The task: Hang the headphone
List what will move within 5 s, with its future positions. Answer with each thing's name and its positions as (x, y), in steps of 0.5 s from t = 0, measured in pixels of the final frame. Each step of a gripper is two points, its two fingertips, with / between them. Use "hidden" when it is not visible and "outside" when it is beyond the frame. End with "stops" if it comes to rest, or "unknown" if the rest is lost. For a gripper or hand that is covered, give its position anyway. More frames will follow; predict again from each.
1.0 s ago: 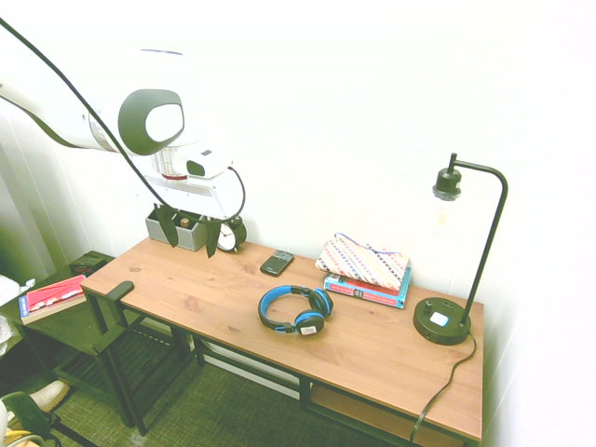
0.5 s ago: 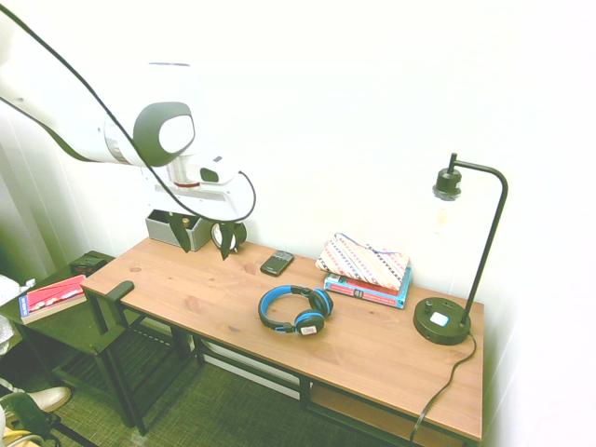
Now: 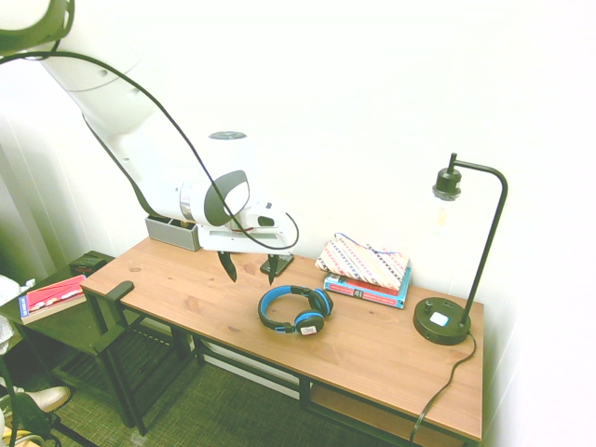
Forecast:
blue and black headphones: (296, 310) (296, 310) (296, 310) (296, 310) (294, 310) (286, 305) (255, 290) (192, 279) (139, 304) (90, 329) (104, 345)
gripper: (270, 282)/(237, 279) (284, 297)/(252, 293) (282, 308)/(252, 303) (276, 305)/(252, 300) (270, 304)/(259, 301) (261, 304)/(261, 304) (232, 272)/(232, 272) (154, 257)/(154, 257) (89, 281)/(89, 281) (76, 313)/(76, 313) (90, 330)/(90, 329)

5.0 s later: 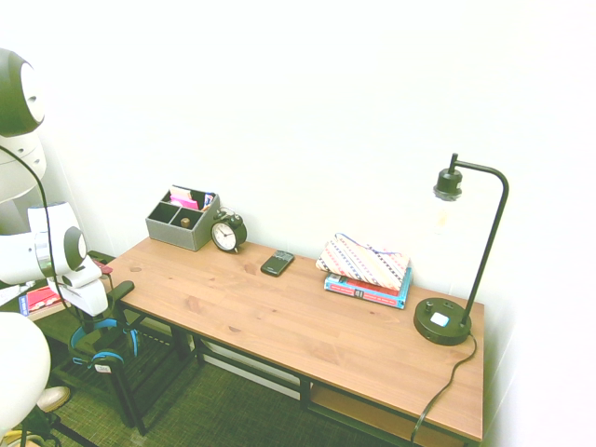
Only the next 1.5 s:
blue and black headphones: (104, 345) (110, 353) (115, 357) (122, 357)
gripper: (90, 330)/(90, 329) (89, 333)/(89, 333) (93, 331)/(88, 327) (107, 290)/(87, 284)

